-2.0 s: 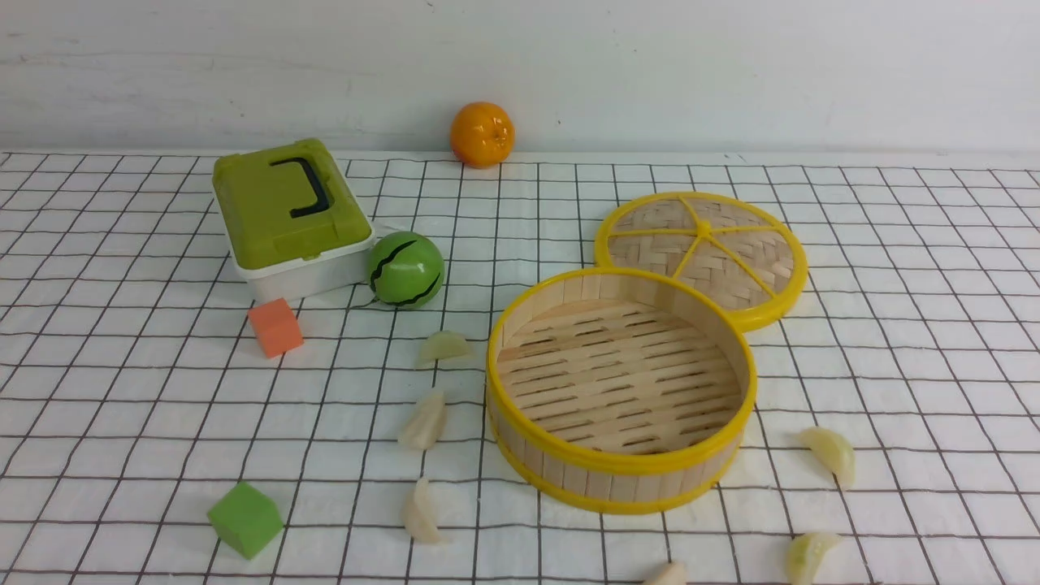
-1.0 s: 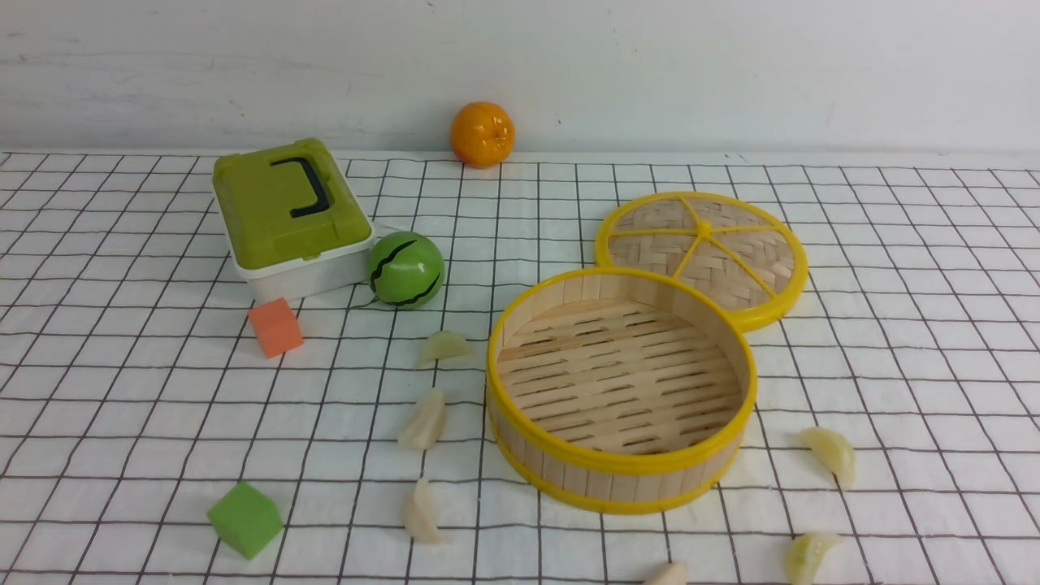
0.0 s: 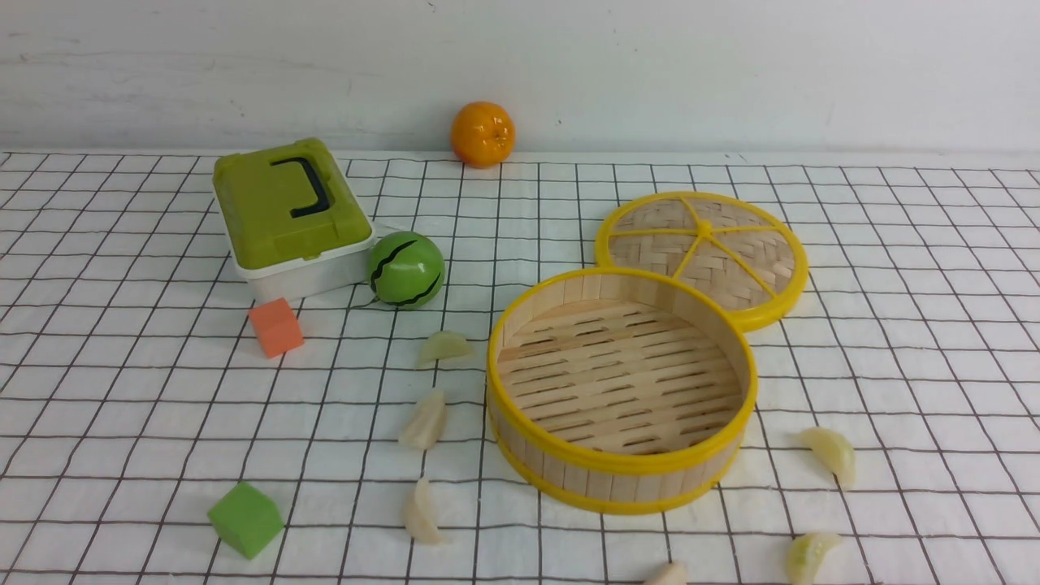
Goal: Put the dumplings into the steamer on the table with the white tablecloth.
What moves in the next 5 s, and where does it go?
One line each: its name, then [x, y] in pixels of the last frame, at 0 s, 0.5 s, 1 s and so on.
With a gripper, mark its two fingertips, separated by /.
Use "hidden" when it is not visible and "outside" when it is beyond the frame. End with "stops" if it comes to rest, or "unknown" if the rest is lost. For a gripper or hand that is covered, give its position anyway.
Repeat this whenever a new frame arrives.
robot's left gripper: outside outside outside outside outside outside outside [262, 368]/[262, 368] [378, 329]/[417, 354] [436, 302]/[468, 334] [447, 337]/[470, 360]
robot's right gripper: outside outside outside outside outside outside outside [907, 555]/[907, 555] outside stops

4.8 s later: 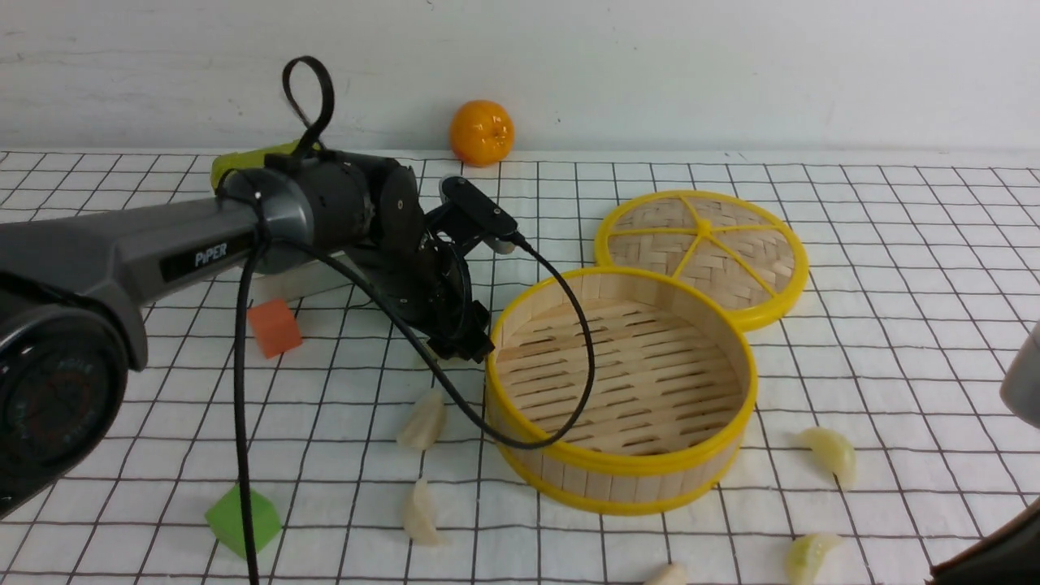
pale green dumpling: hidden [436, 239] [563, 276] [655, 333] [650, 361] stops
white dumpling: [424, 421] [424, 421] [424, 421] [424, 421] [424, 421] [424, 421] [424, 421] hidden hidden hidden [582, 292]
robot's left gripper: [446, 319]/[476, 351] [423, 303]/[442, 319] [561, 236]/[591, 249] [661, 309]/[693, 315] [640, 340]/[672, 343] [590, 145]/[674, 157] [270, 183]/[367, 196] [355, 375]/[426, 392] [403, 412]/[461, 431] [412, 410]/[445, 421] [589, 313]/[627, 315]

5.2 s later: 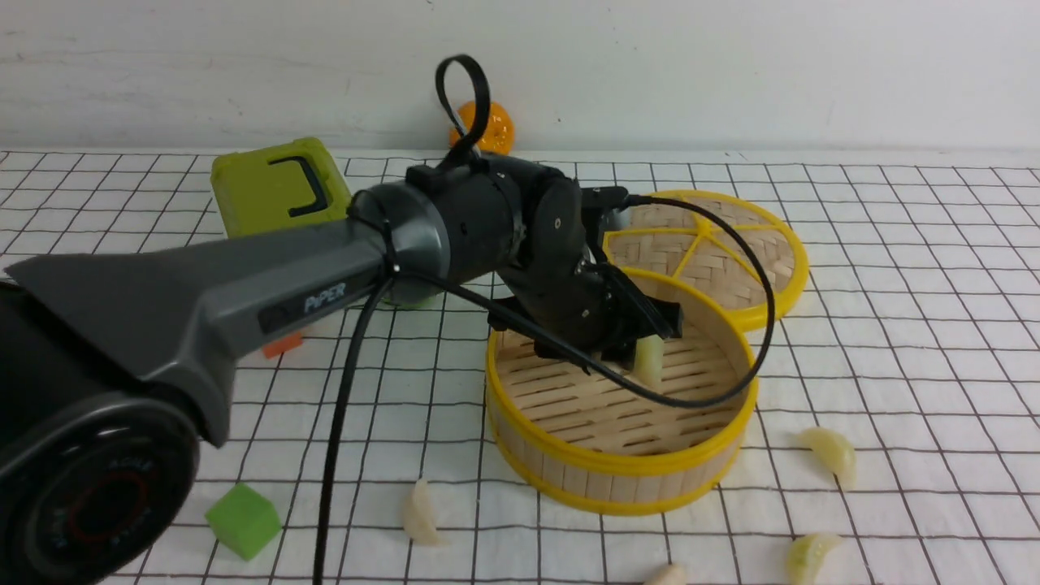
white dumpling: [422, 514] [422, 514] [422, 514] [422, 514] [450, 442] [477, 370] [528, 358] [554, 357] [560, 353] [566, 349] [569, 348]
robot's left gripper: [598, 355]/[633, 357] [594, 354]/[642, 357] [441, 223]/[509, 242] [332, 434]/[392, 437] [399, 517]/[451, 513] [444, 394]/[469, 395] [539, 318]/[562, 320] [551, 331]/[578, 332] [507, 273]/[559, 284] [284, 309]/[299, 313] outside
robot's right gripper: outside outside outside outside outside outside outside outside outside [937, 542]/[937, 541] outside

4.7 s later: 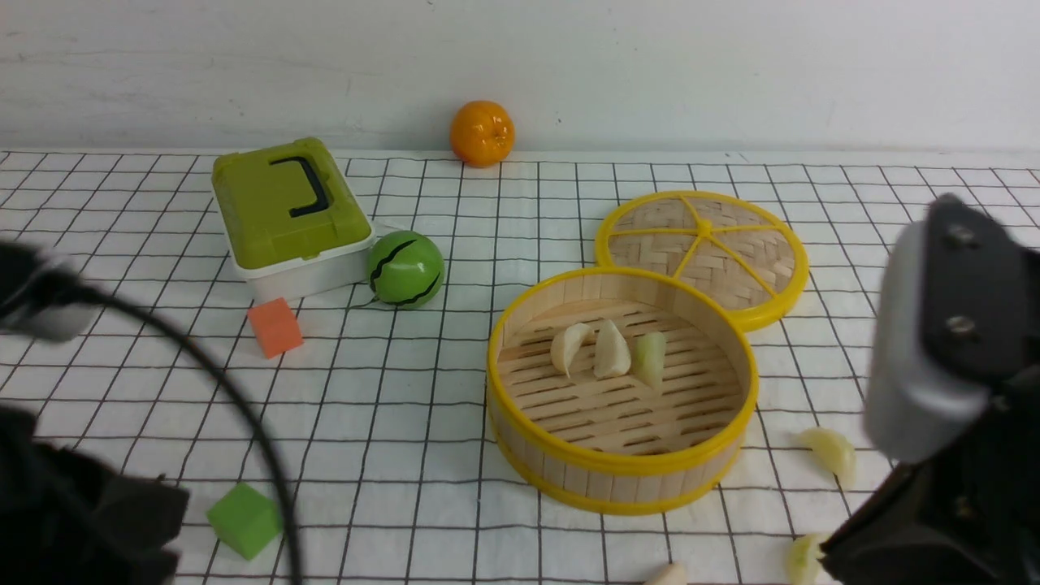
white dumpling: [665, 579] [665, 579] hidden hidden hidden [594, 421] [580, 415] stops
pale green dumpling: [809, 557] [809, 557] [809, 557] [809, 557] [809, 557] [809, 557] [809, 557] [810, 559] [812, 561] [799, 542] [726, 443]
robot's left gripper: [178, 463]/[186, 465] outside outside outside outside outside outside outside outside outside outside
robot's right gripper: [857, 565]/[857, 563] outside outside/[636, 559] outside/[645, 552] [585, 367]/[609, 347] [557, 416]/[587, 406] [574, 373]/[634, 347] [784, 459]/[850, 434] [772, 540]/[844, 543] [790, 556]/[825, 558] [717, 399]/[746, 393]

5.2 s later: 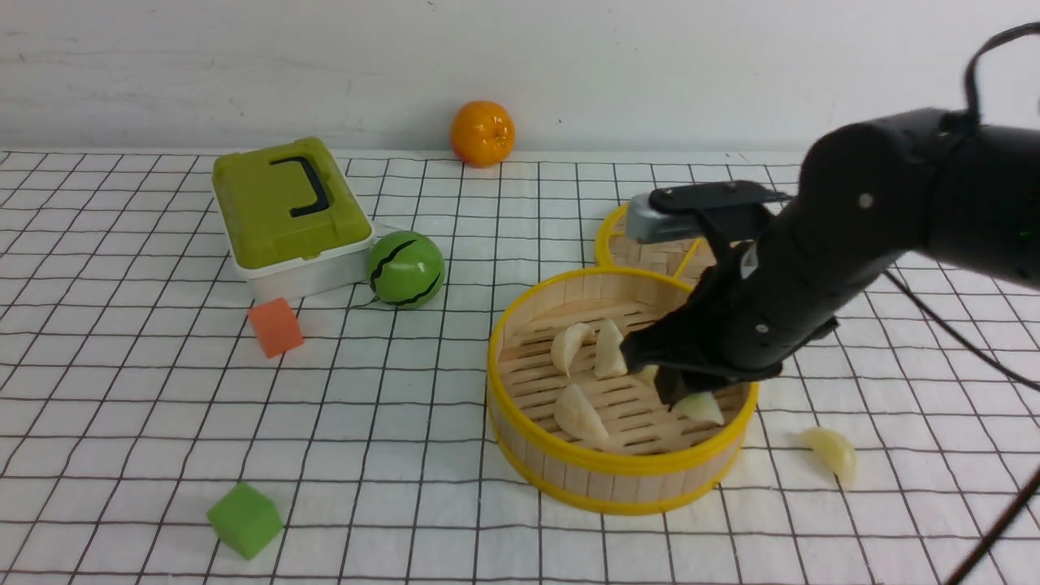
pale green dumpling: [697, 403] [674, 406] [651, 409] [637, 411] stops
pale green dumpling: [830, 453] [830, 453] [830, 453] [830, 453] [837, 456] [804, 405] [721, 383] [694, 409] stops
robot's right gripper: [665, 389]/[693, 383] [615, 412]/[640, 408] [636, 368]/[699, 348] [833, 402]/[888, 382] [791, 458]/[834, 441] [799, 402]/[825, 393] [657, 371]/[682, 359] [675, 404]/[705, 391] [704, 344]/[742, 328] [904, 200]/[904, 200] outside

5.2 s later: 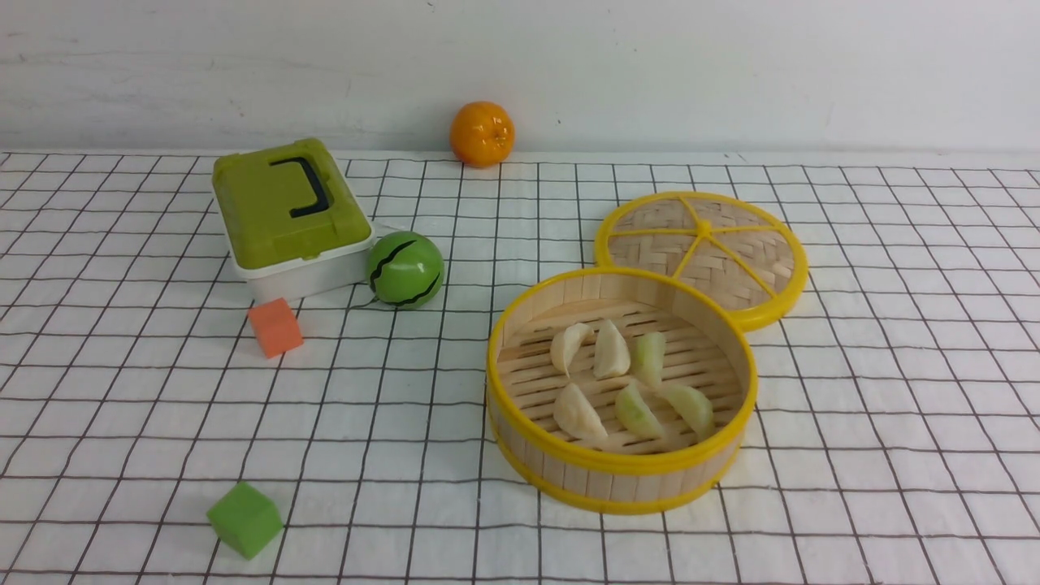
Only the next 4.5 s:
robot's left gripper: outside outside outside outside outside outside outside [23, 471]/[23, 471] outside outside

